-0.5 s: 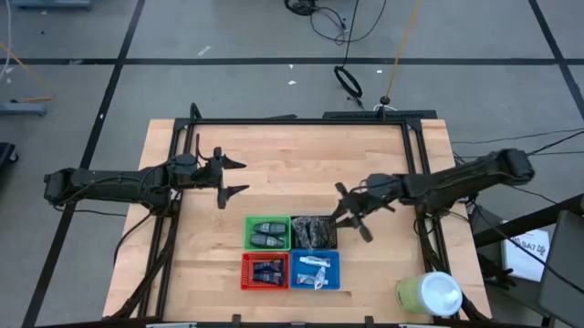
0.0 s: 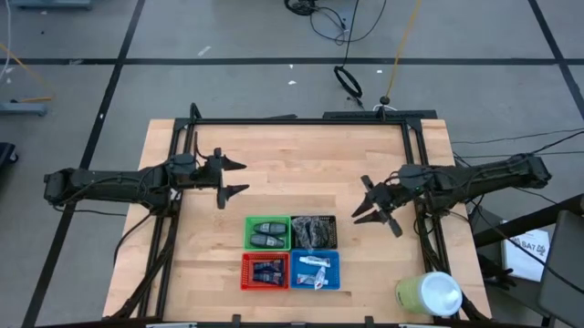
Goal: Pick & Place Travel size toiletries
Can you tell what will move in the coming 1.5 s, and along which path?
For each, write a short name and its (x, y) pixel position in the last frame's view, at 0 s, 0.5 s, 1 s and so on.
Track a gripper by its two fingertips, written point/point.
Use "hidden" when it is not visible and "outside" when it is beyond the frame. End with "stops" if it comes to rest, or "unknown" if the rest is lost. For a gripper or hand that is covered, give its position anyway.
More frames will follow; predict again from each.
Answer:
robot's left gripper: (248, 167)/(250, 185) (235, 180)/(232, 200) (228, 185)/(225, 204) (230, 186)/(228, 205)
robot's right gripper: (355, 220)/(353, 216) (364, 210)/(362, 205) (375, 206)/(373, 202) (369, 206)/(367, 202)

